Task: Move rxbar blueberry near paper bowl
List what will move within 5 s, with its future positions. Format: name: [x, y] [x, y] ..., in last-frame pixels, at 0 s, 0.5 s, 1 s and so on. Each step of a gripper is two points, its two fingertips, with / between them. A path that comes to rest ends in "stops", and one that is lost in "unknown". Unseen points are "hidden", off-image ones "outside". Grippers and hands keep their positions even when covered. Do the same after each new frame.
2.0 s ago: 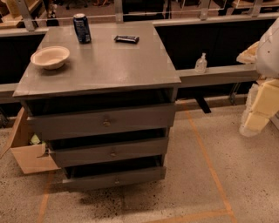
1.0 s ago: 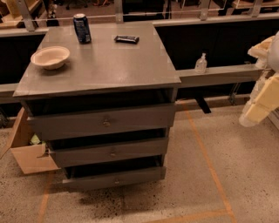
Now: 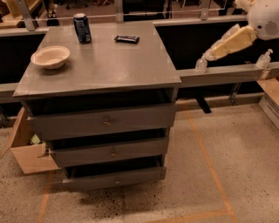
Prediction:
white robot gripper with yellow fingers: [207, 57]/[236, 2] [191, 43]/[216, 1] [177, 35]/[199, 2] [164, 36]/[186, 5] [153, 41]/[174, 12] [153, 41]/[176, 12] [152, 40]/[177, 14] [149, 41]/[177, 18] [145, 47]/[172, 23] [140, 53]/[167, 29] [138, 52]/[166, 30]

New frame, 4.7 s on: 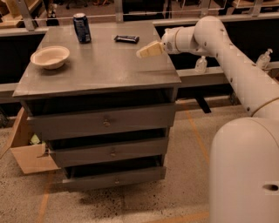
white robot gripper with yellow fingers: [139, 54]/[166, 30] [138, 51]/[166, 30] [137, 48]/[165, 29] [135, 47]/[164, 29] [131, 48]/[159, 29] [128, 48]/[155, 30] [126, 48]/[153, 30] [123, 47]/[150, 30] [120, 46]/[147, 30] [119, 46]/[146, 30] [119, 46]/[145, 31]

